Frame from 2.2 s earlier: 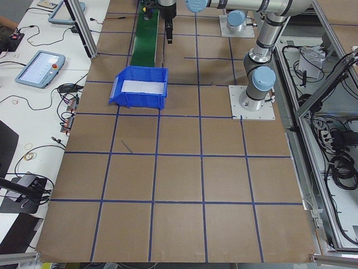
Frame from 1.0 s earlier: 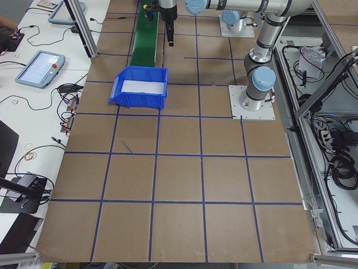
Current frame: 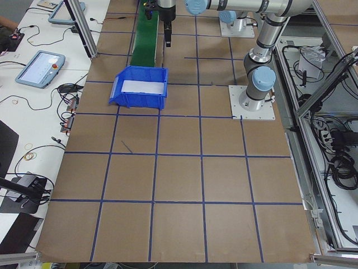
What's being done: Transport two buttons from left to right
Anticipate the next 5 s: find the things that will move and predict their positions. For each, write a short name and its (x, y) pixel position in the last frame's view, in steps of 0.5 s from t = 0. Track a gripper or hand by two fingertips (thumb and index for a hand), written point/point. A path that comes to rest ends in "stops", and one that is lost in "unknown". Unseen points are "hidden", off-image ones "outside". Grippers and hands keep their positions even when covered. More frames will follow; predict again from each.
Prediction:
robot's right gripper: outside outside outside outside (153, 2)/(142, 1) (152, 2)/(141, 1) (151, 3)/(140, 2) (151, 4)/(140, 2) (151, 4)/(141, 3) (148, 4)/(143, 3) outside

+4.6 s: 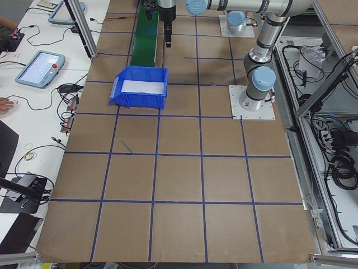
human hand: (9, 99)/(16, 103) (13, 102)/(18, 104) (11, 108)/(15, 110) (9, 116)/(13, 117) (14, 130)/(18, 132) (31, 154)/(36, 156) (29, 154)/(34, 156) (27, 154)/(32, 156) (26, 154)/(30, 156) (22, 150)/(25, 150) (17, 146)/(20, 144)
robot's left gripper: (169, 47)/(168, 36) (169, 48)/(169, 37) (170, 48)/(169, 37) (170, 48)/(169, 37) (170, 49)/(170, 38) (172, 51)/(171, 40) (175, 53)/(174, 42) (176, 56)/(176, 45) stops
robot's right gripper: (147, 3)/(142, 3) outside outside outside outside outside outside outside outside outside outside

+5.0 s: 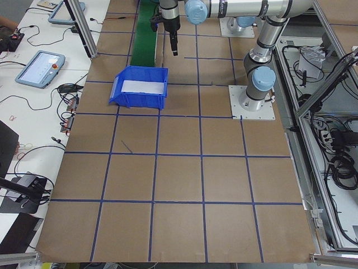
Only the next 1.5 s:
human hand: (17, 146)/(20, 145) (18, 135)/(24, 136) (20, 137)/(26, 138) (23, 141)/(27, 140)

